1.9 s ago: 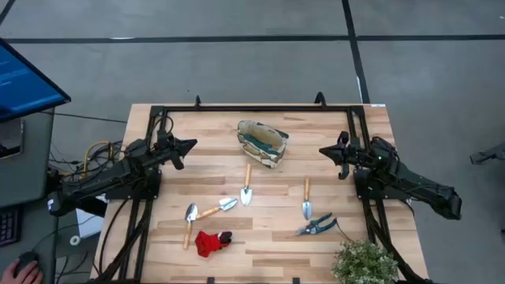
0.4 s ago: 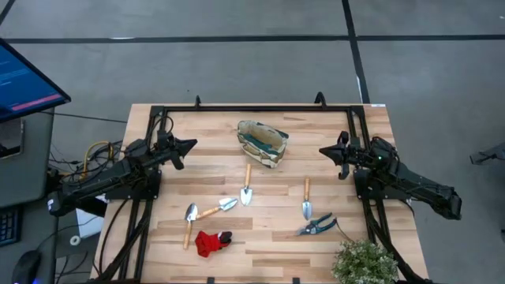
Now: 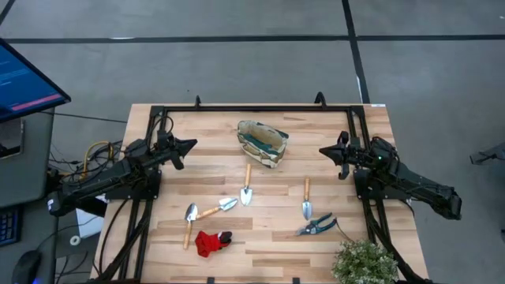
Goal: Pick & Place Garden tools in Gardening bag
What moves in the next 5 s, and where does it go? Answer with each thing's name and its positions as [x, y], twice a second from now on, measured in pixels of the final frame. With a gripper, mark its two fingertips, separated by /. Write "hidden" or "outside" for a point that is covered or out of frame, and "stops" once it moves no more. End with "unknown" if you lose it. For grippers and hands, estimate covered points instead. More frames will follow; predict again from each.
robot's left gripper: [197, 141]/[198, 141] [197, 141]/[198, 141] [197, 141]/[198, 141] [197, 141]/[198, 141] [197, 141]/[198, 141] [197, 141]/[197, 141] [196, 139]/[196, 139] [193, 139]/[193, 140] [204, 141]/[200, 142] [220, 210]/[219, 210] [229, 205]/[229, 205]

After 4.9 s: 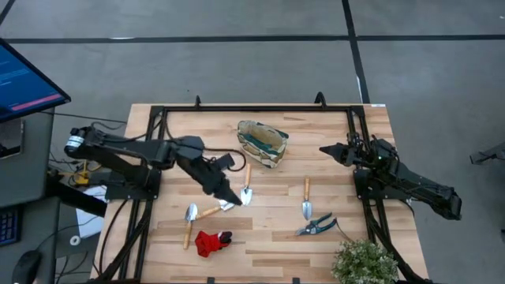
red and black gloves: [213, 243] [213, 243] [213, 243] [213, 243] [212, 242] [207, 239] hidden [244, 98] [256, 121] [263, 136] [262, 139]
robot's left gripper: [231, 203]/[231, 203] [202, 209]/[202, 209] [197, 232]/[197, 234] [206, 247]/[208, 260] [213, 237]/[216, 252] [207, 232]/[208, 246] [212, 226]/[213, 229] [234, 111]/[235, 114] [255, 128]/[255, 131] [258, 134]/[257, 137] [259, 132]/[256, 140]

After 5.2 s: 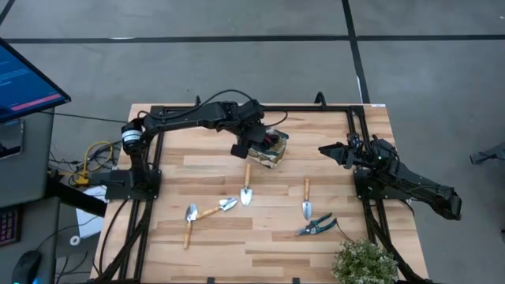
wooden-handled trowel: [216, 209] [216, 209] [216, 209] [216, 209] [216, 209] [216, 209] [216, 209] [215, 206] [216, 204] [223, 192] [232, 164]
wooden-handled trowel: [189, 226] [189, 226] [189, 226] [189, 226] [189, 226] [189, 226] [189, 226] [189, 226] [189, 231] [189, 237] [189, 237]
robot's left gripper: [259, 133]/[256, 142] [259, 125]/[255, 141] [228, 110]/[230, 127] [205, 167]/[211, 180] [203, 197]/[209, 211] [200, 205]/[205, 218] [199, 208]/[204, 221] [199, 213]/[202, 221] [200, 219]/[201, 221] [204, 213]/[205, 215] [228, 179]/[229, 178]
robot's right gripper: [320, 151]/[318, 148] [320, 151]/[318, 148] [320, 151]/[318, 148] [320, 151]/[318, 148] [320, 151]/[318, 148] [320, 151]/[318, 148] [320, 151]/[318, 148] [320, 151]/[318, 148] [320, 151]/[318, 148] [328, 143]/[326, 137] [300, 142]/[299, 131]

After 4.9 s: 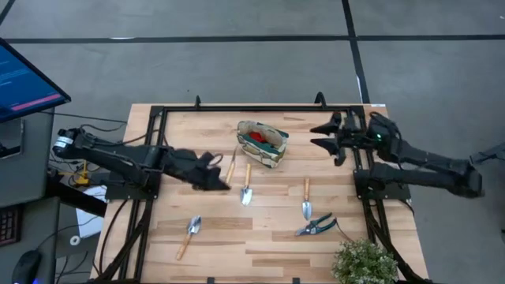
wooden-handled trowel: [232, 166] [234, 157] [236, 153] [238, 157] [239, 159] [240, 161] [241, 162] [243, 162] [250, 159] [277, 146] [308, 153]
robot's left gripper: [225, 187]/[226, 187] [232, 169]/[232, 167] [231, 173]/[231, 171] [231, 177]/[231, 174] [231, 177]/[231, 174] [232, 177]/[232, 175] [233, 173]/[233, 170] [233, 172]/[233, 170] [234, 168]/[234, 161] [230, 163]/[226, 156] [229, 157]/[223, 156]
robot's right gripper: [308, 140]/[308, 131] [267, 146]/[266, 129] [243, 164]/[240, 149] [238, 168]/[234, 154] [235, 169]/[232, 158] [236, 165]/[234, 160] [236, 165]/[234, 156] [238, 160]/[237, 157] [239, 160]/[238, 156] [266, 141]/[265, 137] [318, 158]/[313, 154]

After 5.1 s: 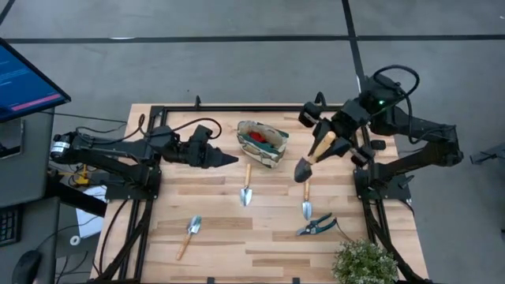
wooden-handled trowel: [315, 157] [285, 144] [254, 137] [240, 135] [226, 132] [231, 136] [236, 137] [239, 129] [238, 129] [239, 133] [240, 138]
robot's left gripper: [228, 156]/[223, 155] [206, 125]/[198, 125] [197, 113]/[190, 113] [191, 103]/[183, 104] [150, 92]/[139, 93] [148, 92]/[136, 93] stops
robot's right gripper: [316, 159]/[311, 155] [283, 141]/[282, 137] [246, 133]/[248, 129] [225, 131]/[228, 129] [222, 126]/[226, 124] [228, 126]/[232, 125] [235, 130]/[238, 129] [238, 121]/[241, 121] [236, 124]/[239, 123] [233, 131]/[237, 130] [234, 134]/[238, 133]

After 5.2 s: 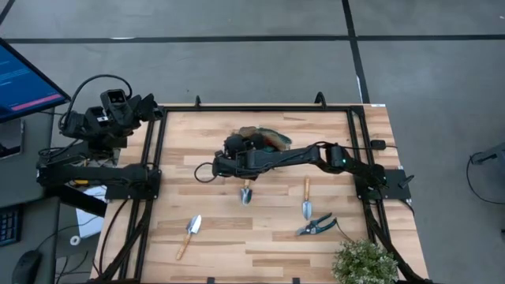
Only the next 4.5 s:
robot's right gripper: [235, 136]/[239, 134] [234, 137]/[243, 133] [231, 131]/[242, 126] [219, 121]/[230, 113] [214, 125]/[214, 124] [214, 108]/[214, 108] [236, 109]/[236, 109] [230, 122]/[230, 122] [232, 124]/[232, 124] [233, 126]/[233, 126]

